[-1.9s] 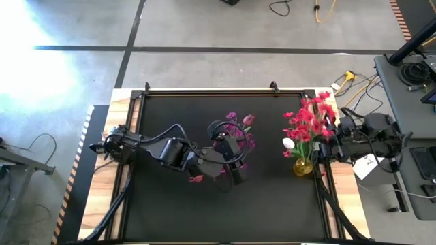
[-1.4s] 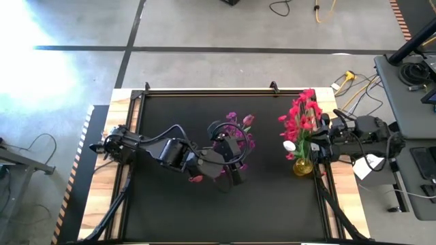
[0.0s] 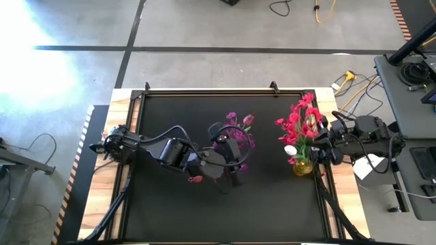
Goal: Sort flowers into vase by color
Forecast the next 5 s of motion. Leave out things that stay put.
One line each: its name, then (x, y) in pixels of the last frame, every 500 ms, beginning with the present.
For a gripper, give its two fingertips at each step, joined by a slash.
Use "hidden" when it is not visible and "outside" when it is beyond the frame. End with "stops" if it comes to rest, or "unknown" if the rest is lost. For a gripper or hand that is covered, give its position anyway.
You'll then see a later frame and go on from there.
large red flower bunch: (303, 125) (307, 131) (311, 136) (328, 144) (338, 148) (356, 146) (348, 169) (341, 191) (330, 184) (318, 170) (314, 166)
right gripper: (305, 142)/(305, 145) (308, 145)/(309, 148) (311, 148)/(312, 152) (320, 149)/(322, 152) (326, 152)/(328, 155) (337, 158)/(339, 161) (332, 170)/(335, 172) (327, 181)/(330, 183) (321, 176)/(323, 179) (315, 167)/(316, 170) (313, 164)/(314, 168)

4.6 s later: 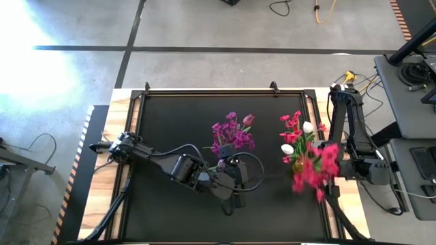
large red flower bunch: (315, 167) (314, 165) (290, 159) (287, 152) (285, 153) (283, 155) (281, 157) stops
right gripper: (313, 165)/(314, 168) (313, 164)/(313, 167) (300, 165)/(299, 168) (301, 157)/(300, 160) (301, 156)/(301, 161) (302, 155)/(301, 163) (302, 155)/(301, 165) (304, 156)/(302, 169) (303, 159)/(301, 173) (301, 159)/(298, 174) (299, 159)/(297, 170)

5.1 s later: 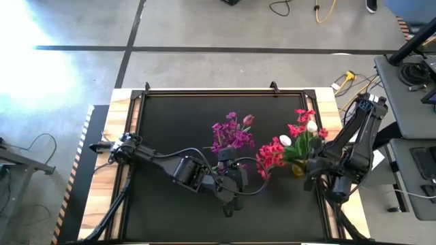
large red flower bunch: (279, 157) (283, 153) (286, 149) (293, 146) (300, 148) (307, 153) (304, 150) (299, 145) (295, 142) (298, 146) (299, 148)
small red flower bunch: (305, 133) (309, 132) (309, 131) (314, 130) (316, 129) (316, 130) (311, 129) (305, 128) (301, 126) (304, 125) (310, 124)
white tulip: (293, 150) (300, 147) (299, 145) (306, 141) (308, 141) (310, 143) (305, 142) (299, 140) (294, 138) (299, 137) (301, 135)
white tulip: (308, 142) (312, 140) (312, 139) (316, 137) (318, 137) (320, 139) (317, 137) (314, 135) (311, 134) (313, 135) (315, 135)
right gripper: (299, 159)/(297, 169) (304, 157)/(303, 163) (307, 155)/(305, 160) (309, 154)/(308, 159) (310, 154)/(308, 159) (310, 154)/(309, 160) (307, 153)/(306, 159) (303, 152)/(302, 158) (300, 151)/(299, 157) (302, 151)/(301, 157) (305, 151)/(303, 157)

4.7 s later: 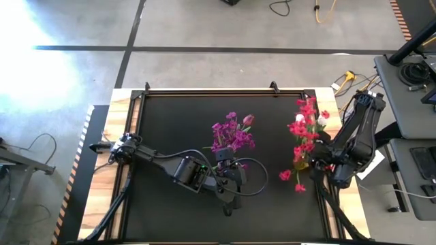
large red flower bunch: (300, 147) (299, 148) (291, 147) (283, 147) stops
left gripper: (222, 160)/(230, 165) (222, 160)/(230, 165) (222, 160)/(230, 166) (222, 161)/(230, 167) (223, 160)/(234, 174) (229, 164)/(239, 181) (231, 163)/(239, 182) (226, 166)/(231, 184) (201, 154)/(202, 163) (183, 140)/(185, 146) (172, 133)/(174, 137)
right gripper: (305, 151)/(303, 157) (305, 151)/(304, 157) (302, 151)/(301, 159) (299, 152)/(298, 161) (310, 151)/(312, 163) (315, 156)/(319, 166) (318, 183)/(324, 190) (319, 183)/(327, 188) (320, 185)/(328, 190) (318, 196)/(325, 199) (318, 199)/(324, 202)

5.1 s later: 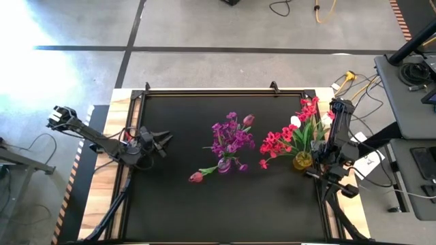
left gripper: (170, 132)/(173, 136) (169, 133)/(170, 138) (168, 137)/(168, 143) (169, 142)/(169, 149) (172, 146)/(172, 152) stops

